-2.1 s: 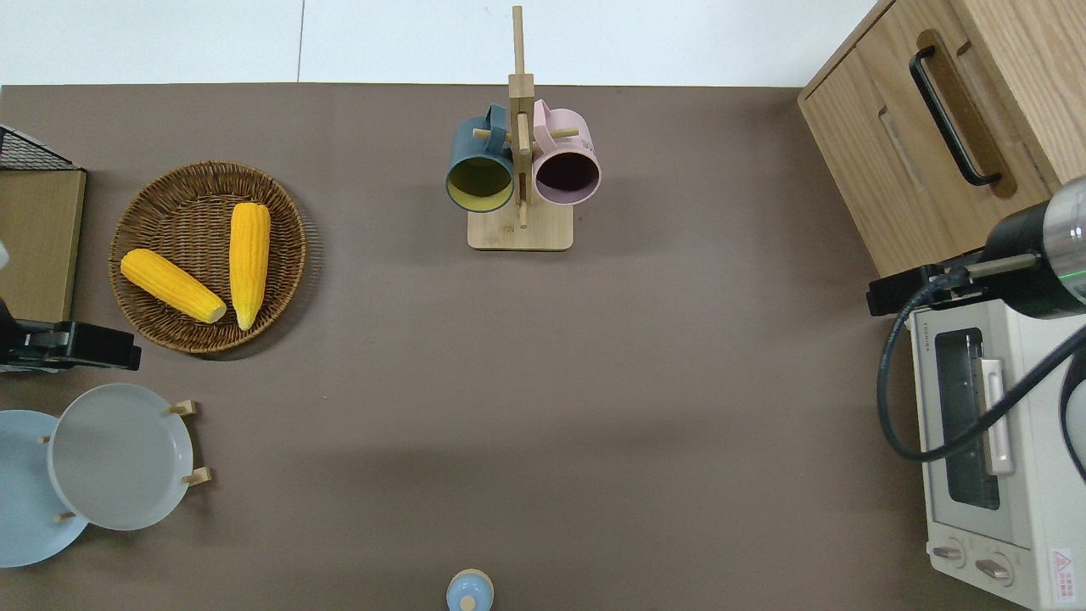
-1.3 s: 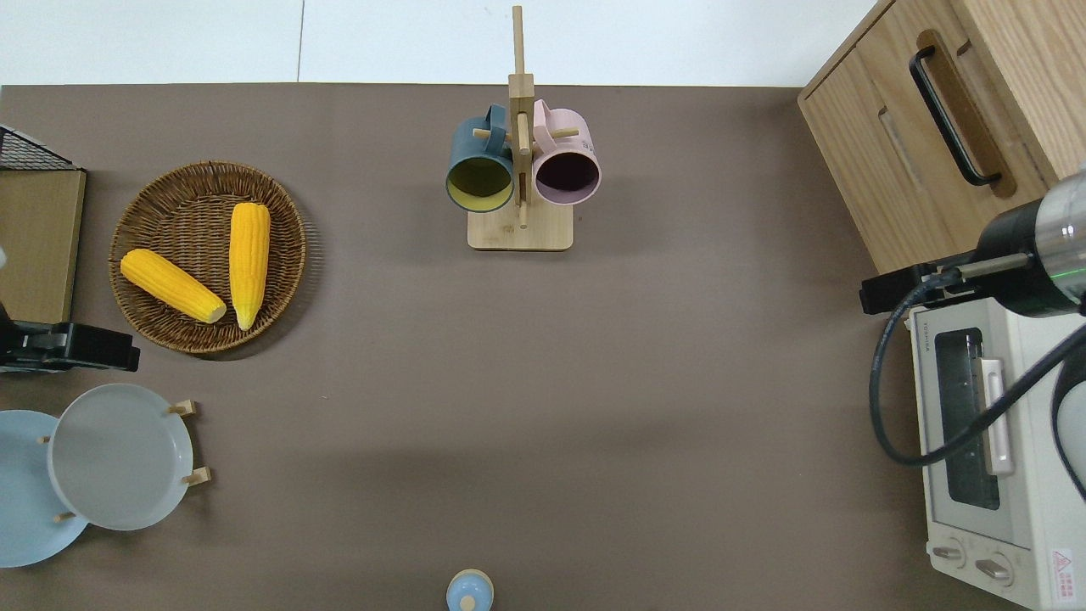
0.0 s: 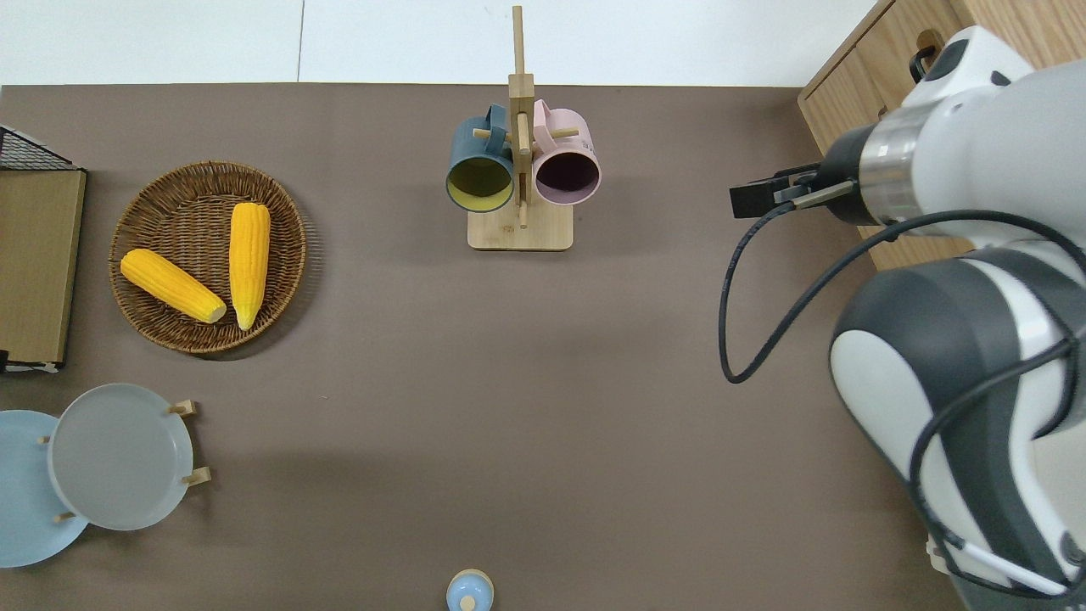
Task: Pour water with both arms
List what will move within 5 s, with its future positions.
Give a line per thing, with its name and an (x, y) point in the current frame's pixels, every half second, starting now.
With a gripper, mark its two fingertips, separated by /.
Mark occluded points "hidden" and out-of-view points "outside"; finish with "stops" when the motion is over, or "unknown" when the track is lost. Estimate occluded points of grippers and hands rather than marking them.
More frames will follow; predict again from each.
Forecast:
right gripper: (735, 214)/(730, 190) (669, 220)/(663, 196) (606, 217)/(596, 197) (583, 217)/(572, 198) (570, 224)/(557, 209) (577, 217)/(560, 210) (585, 209)/(563, 205) (587, 207)/(564, 204) (588, 205)/(565, 203) (591, 200)/(567, 198) (595, 193)/(571, 192)

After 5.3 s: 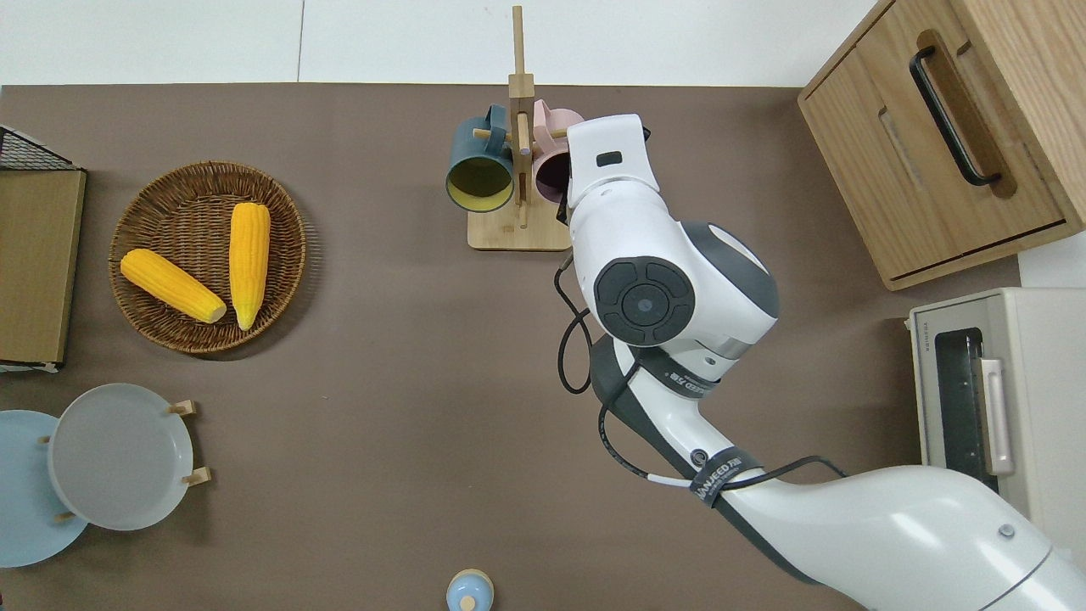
pink mug: (565, 158) (565, 158) (566, 160) (568, 160) (568, 160) (568, 159) (568, 158) (573, 155) (578, 152) (589, 150) (608, 147)
right gripper: (597, 190)/(574, 188) (600, 182)/(576, 182) (600, 176)/(583, 177) (599, 174)/(588, 175) (599, 173)/(589, 175) (599, 173)/(589, 175) (599, 171)/(589, 173) (603, 167)/(593, 170) (609, 164)/(598, 167) (619, 161)/(609, 165) (639, 159)/(629, 162)

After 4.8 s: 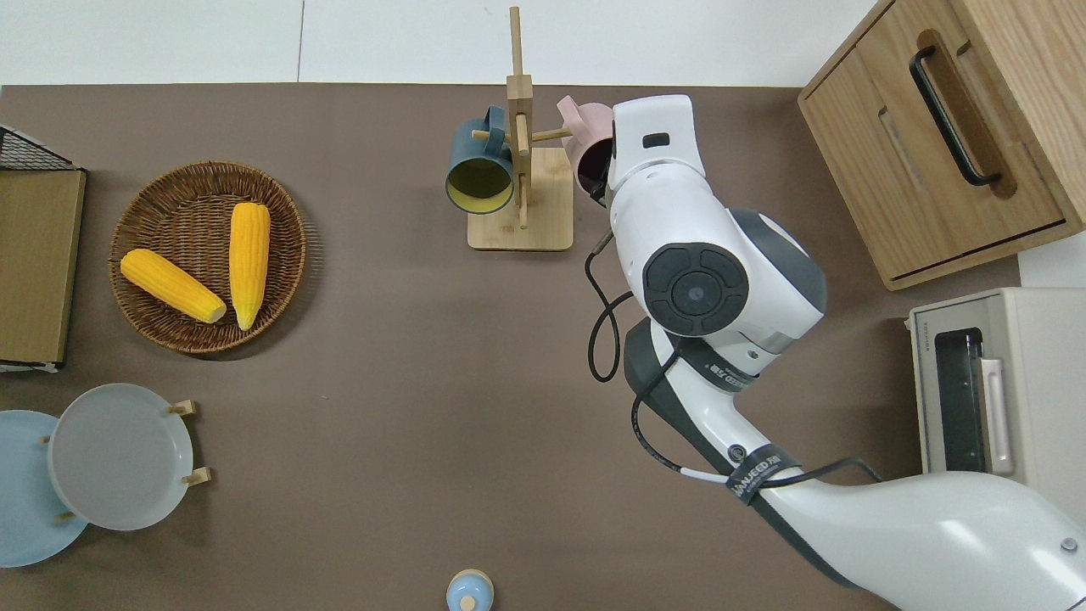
pink mug: (597, 148) (628, 145) (691, 146) (684, 226) (643, 274) (566, 303) (491, 323) (444, 325) (416, 329) (381, 334) (365, 342)
clear water bottle: hidden hidden hidden hidden hidden hidden (37, 329) (87, 376) (105, 390) (134, 396) (158, 398)
left gripper: outside outside outside outside outside outside (21, 347)/(31, 303) (76, 393)/(81, 352) (95, 407)/(100, 366) (129, 415)/(132, 374) (158, 416)/(160, 377)
right gripper: (628, 160)/(618, 163) (658, 157)/(648, 160) (721, 157)/(711, 161) (714, 234)/(702, 239) (674, 282)/(660, 284) (595, 312)/(581, 310) (518, 330)/(505, 328) (460, 327)/(446, 322) (425, 329)/(412, 323) (386, 333)/(372, 326) (367, 342)/(353, 334)

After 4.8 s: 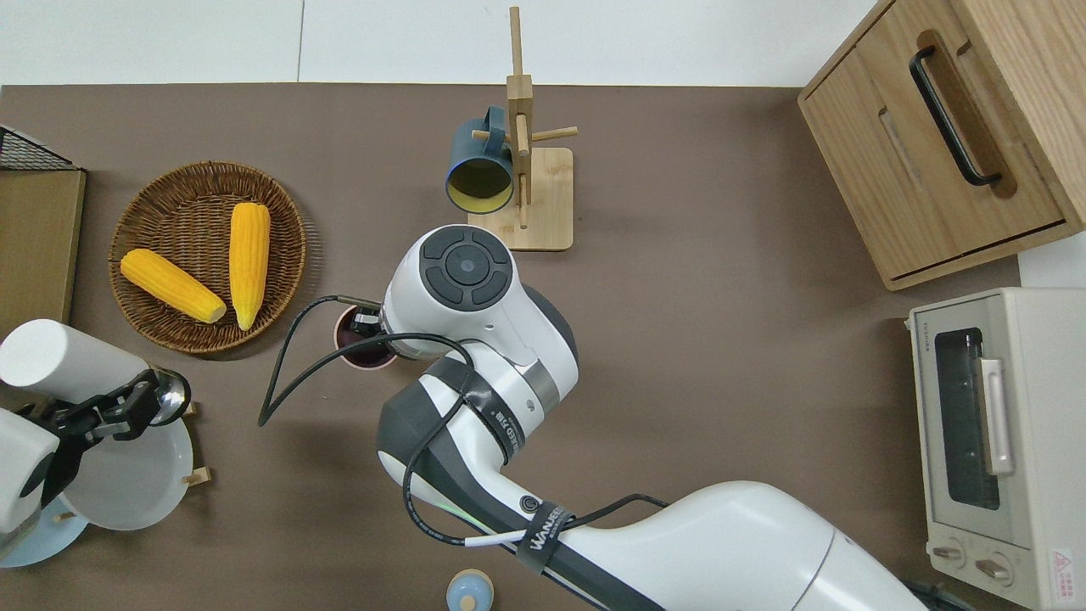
pink mug: (370, 334) (357, 354) (358, 358) (355, 346) stops
clear water bottle: (158, 397) (159, 399) (161, 399) (163, 400) (182, 402) (197, 407) (219, 414) (255, 423) (294, 433) (309, 439) (318, 440)
left gripper: (158, 416)/(160, 377) (159, 417)/(161, 378) (161, 417)/(163, 378) (163, 419)/(165, 380) (182, 421)/(183, 382) (201, 426)/(202, 387) (224, 434)/(224, 394) (261, 444)/(263, 405) (303, 454)/(305, 416) (320, 457)/(321, 421) (331, 455)/(330, 421)
right gripper: (373, 333)/(360, 326) (356, 357)/(344, 347) (353, 362)/(343, 351) (348, 363)/(340, 342) (344, 363)/(338, 339) (357, 339)/(352, 317) (446, 303)/(444, 281) (573, 281)/(568, 259) (729, 284)/(724, 260) (824, 329)/(819, 302) (851, 374)/(846, 344)

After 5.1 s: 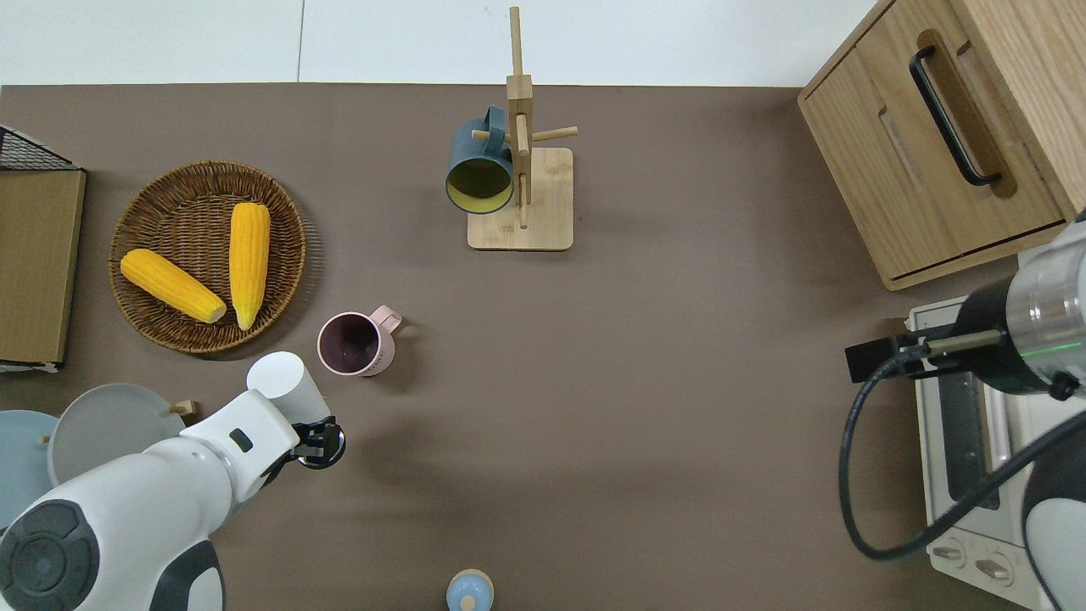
left gripper: (333, 455)/(331, 421) (355, 440)/(352, 411) (361, 443)/(360, 419) (364, 437)/(361, 418) (363, 436)/(360, 417) (360, 435)/(357, 416) stops
right gripper: (850, 380)/(845, 350) (889, 386)/(885, 356) (882, 375)/(879, 345) stops

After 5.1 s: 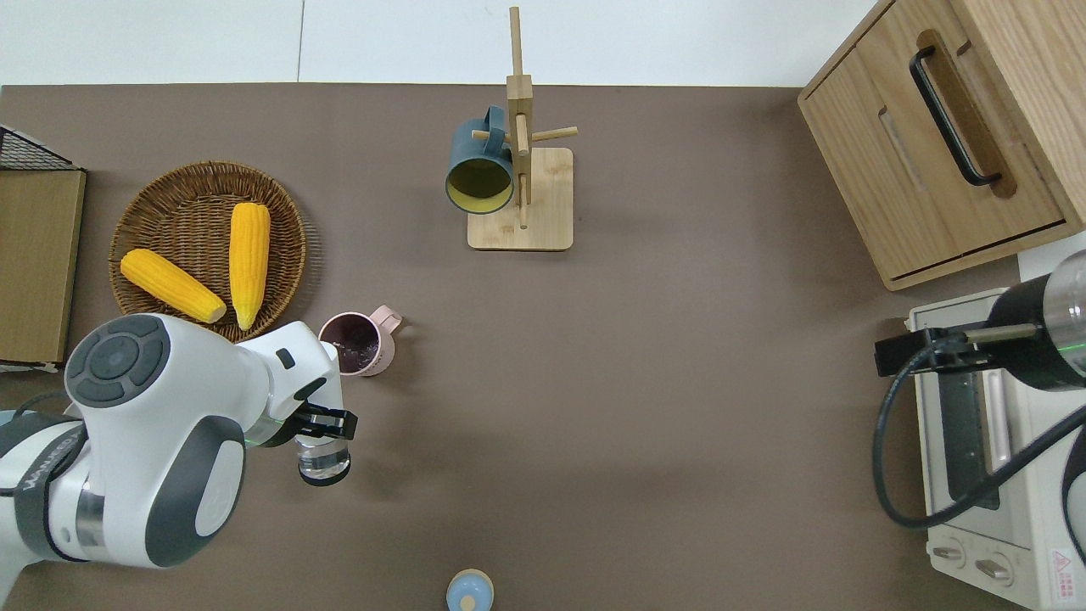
clear water bottle: (324, 445) (323, 442) (321, 442) (317, 444) (315, 446) (268, 403) (223, 366) (144, 310) (20, 219) hidden hidden
left gripper: (355, 433)/(351, 414) (353, 430)/(351, 411) (349, 432)/(347, 411) (342, 443)/(341, 420) (336, 452)/(334, 423) (278, 420)/(278, 383) (226, 388)/(229, 347) (139, 331)/(143, 289) (3, 239)/(10, 195) outside outside

